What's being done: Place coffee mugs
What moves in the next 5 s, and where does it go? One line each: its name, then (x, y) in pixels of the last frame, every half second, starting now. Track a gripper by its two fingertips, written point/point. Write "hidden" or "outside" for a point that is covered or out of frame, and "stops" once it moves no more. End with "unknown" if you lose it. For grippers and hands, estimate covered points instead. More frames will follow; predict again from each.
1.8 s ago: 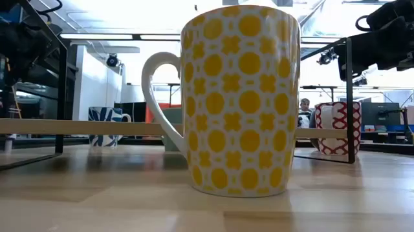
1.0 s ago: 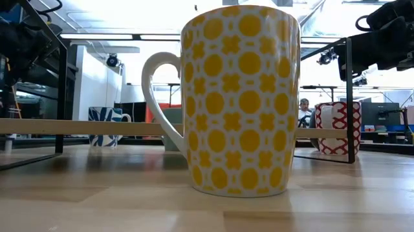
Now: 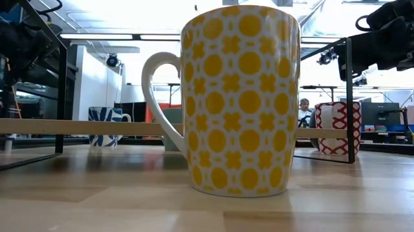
robot's left gripper: (64, 81)/(71, 74) (64, 80)/(73, 73) (77, 63)/(84, 56) (100, 25)/(93, 13) (101, 22)/(91, 9) (101, 22)/(91, 10) (102, 22)/(93, 9) (109, 2)/outside outside outside outside
robot's right gripper: (345, 44)/(335, 51) (345, 44)/(335, 51) (345, 44)/(335, 51) (345, 44)/(335, 51) (345, 44)/(335, 51) (341, 46)/(331, 53) (338, 48)/(330, 56) (336, 4)/(328, 15) outside/(324, 1) outside/(309, 1) (309, 36)/(313, 40)

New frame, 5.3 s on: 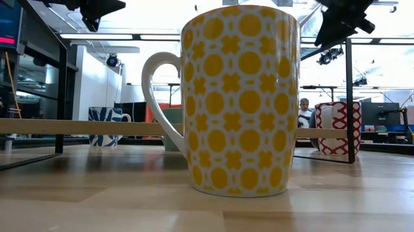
black rounded mug: (329, 130) (329, 130) (329, 130) (328, 129) (327, 129) (325, 126) (312, 118) (299, 84) hidden (230, 6) (201, 1)
robot's left gripper: outside outside outside outside outside outside (123, 4)/outside (123, 3)/outside (123, 4)/outside (123, 4)/outside (108, 2)/outside
robot's right gripper: (314, 48)/(320, 50) (308, 82)/(314, 83) (318, 105)/(324, 105) (314, 117)/(320, 115) (311, 128)/(317, 127) (312, 134)/(317, 132) (304, 133)/(304, 133) (282, 87)/(282, 87) (248, 19)/(248, 19) outside outside

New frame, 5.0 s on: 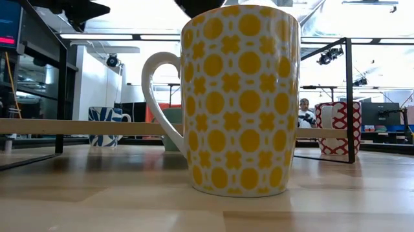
black rounded mug: (201, 1) (167, 20) (173, 54) (178, 79) (182, 88) (182, 91) (177, 90) (171, 88) stops
robot's left gripper: (108, 2)/outside (92, 0)/outside outside (91, 2)/outside (91, 3)/outside (91, 6)/outside stops
robot's right gripper: outside (145, 4)/(145, 4) (155, 51)/(155, 51) (160, 71)/(160, 71) (161, 81)/(161, 81) (160, 86)/(160, 87) (149, 77)/(155, 81) (145, 49)/(151, 54) (189, 46)/(191, 47) (215, 68)/(216, 68) (201, 83)/(202, 83)

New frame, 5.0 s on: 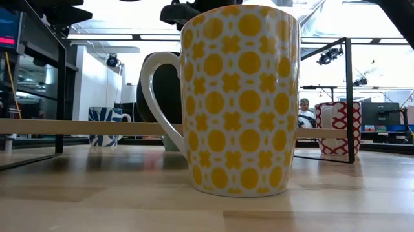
black rounded mug: (169, 88) (160, 86) (143, 84) (130, 83) (119, 83) (107, 82) (97, 82) (92, 82) (91, 82) (90, 82) (87, 82)
wooden shelf with black metal frame: (182, 119) (177, 119) (173, 119) stops
robot's right gripper: (201, 83)/(202, 83) (191, 80)/(192, 81) (182, 82)/(183, 82) (170, 77)/(171, 78) (159, 75)/(160, 75) (146, 83)/(148, 83) (129, 82)/(131, 83) (121, 79)/(123, 80) (136, 89)/(137, 90) (123, 80)/(124, 81) (115, 75)/(116, 76)

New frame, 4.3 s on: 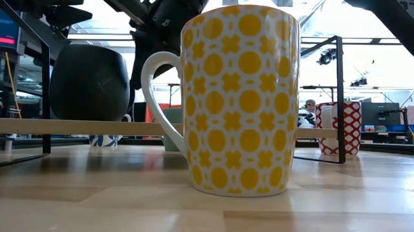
black rounded mug: (91, 82) (88, 82) (85, 82) stops
robot's left gripper: (90, 8)/outside (90, 8)/outside (90, 8)/outside (89, 12)/outside (89, 15)/(81, 2) (94, 35)/(97, 26) (100, 40)/(106, 38) (110, 71)/(117, 69) (111, 88)/(118, 85) (113, 90)/(121, 86) (115, 97)/(124, 94)
robot's right gripper: (131, 85)/(132, 86) (119, 77)/(120, 78) (115, 70)/(116, 71) (219, 39)/(220, 39) (286, 19)/(287, 19) (309, 54)/(310, 55) (298, 60)/(299, 61) (305, 54)/(306, 55) (307, 56)/(307, 56) (309, 58)/(310, 59) (310, 59)/(310, 59)

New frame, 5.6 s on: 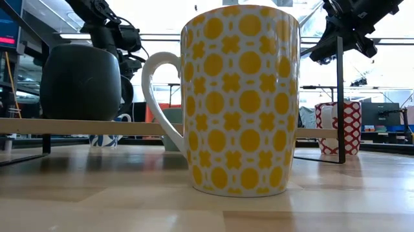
blue and white patterned mug: (107, 127) (107, 127) (107, 127) (107, 127) (107, 127) (107, 127) (106, 127) (105, 127) (103, 127) (108, 125) (115, 103)
robot's left gripper: (114, 100)/(124, 97) (115, 100)/(124, 97) (115, 100)/(125, 97) (115, 100)/(125, 97) (108, 102)/(118, 101) (100, 111)/(109, 111) (104, 118)/(113, 118) (105, 126)/(113, 126) (109, 126)/(109, 126) (111, 123)/(111, 123) (119, 100)/(120, 100)

